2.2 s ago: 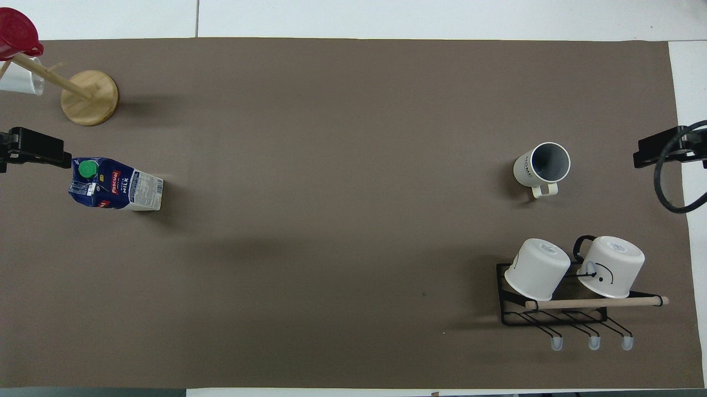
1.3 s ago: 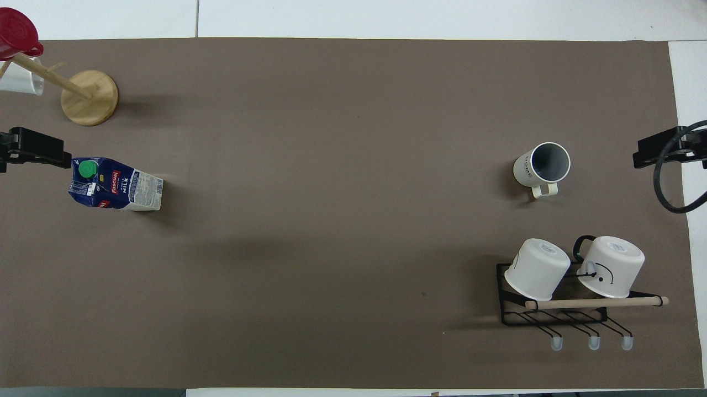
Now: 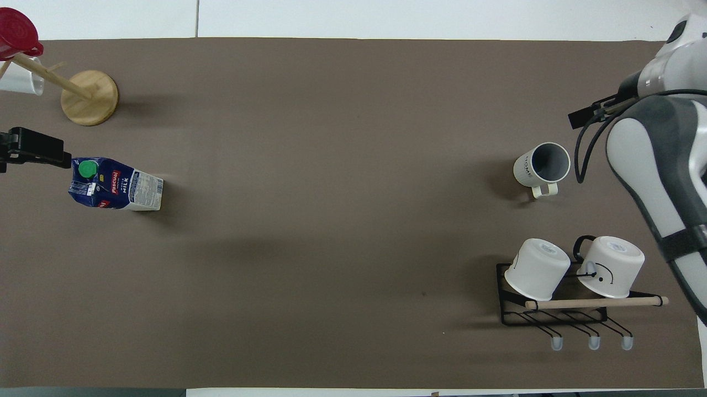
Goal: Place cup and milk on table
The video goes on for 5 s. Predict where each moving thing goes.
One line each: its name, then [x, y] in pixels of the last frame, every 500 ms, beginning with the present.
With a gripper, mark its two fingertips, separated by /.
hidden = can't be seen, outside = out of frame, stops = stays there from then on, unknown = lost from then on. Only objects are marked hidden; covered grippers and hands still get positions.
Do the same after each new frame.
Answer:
white mug with dark interior: [542, 168] [542, 168] [540, 166] [538, 163] [483, 152] [422, 161] [387, 181] [384, 190] stops
blue milk carton: [116, 185] [116, 185] [116, 185] [116, 185] [116, 185] [116, 185] [115, 181] [118, 164] [209, 156] [271, 165] [323, 175]
robot's left gripper: [63, 160]/[2, 165] [64, 164]/[2, 168] [69, 160]/[11, 166] [97, 163]/[46, 165] [119, 169]/[73, 170] [121, 174]/[75, 174] [110, 174]/[89, 173] [101, 156]/[79, 155] [199, 144]/[177, 143] [295, 156]/[274, 157] [334, 171]/[314, 174]
robot's right gripper: [622, 102]/[575, 119] [587, 135]/[548, 153] [574, 146]/[547, 159] [558, 151]/[556, 152] [531, 131]/[529, 131] [433, 153]/[431, 154] [403, 177]/[401, 177] [403, 183]/[401, 183] [429, 166]/[395, 174] [541, 151]/[489, 151] [652, 168]/[594, 164]

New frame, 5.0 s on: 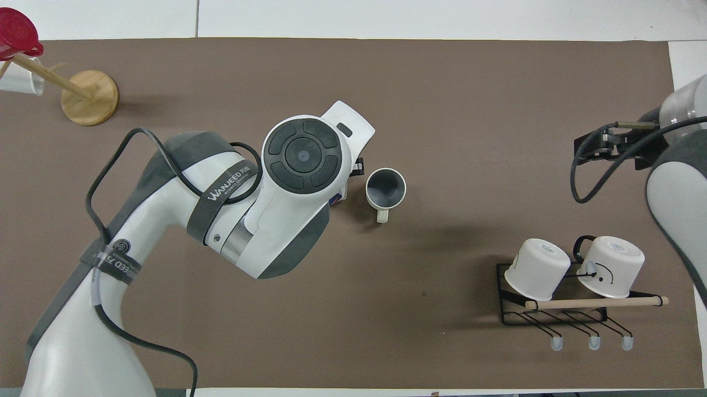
blue milk carton: [323, 175] hidden hidden hidden [338, 185] stops
robot's left gripper: [333, 171]/[313, 173] [341, 175]/[321, 178] [344, 180]/[324, 183] [349, 182]/[326, 186] [360, 174]/[313, 183] [289, 157]/[238, 170] [181, 137]/[126, 146] [79, 143]/[17, 148] [64, 153]/[1, 158] [68, 156]/[5, 159] [70, 158]/[8, 160]
robot's right gripper: [643, 165]/[586, 161] [699, 176]/[635, 171] [701, 176]/[636, 172] [699, 176]/[635, 172] [698, 176]/[633, 172] [698, 176]/[633, 172] [698, 176]/[633, 172] [697, 176]/[632, 172] [695, 161]/[631, 160] stops

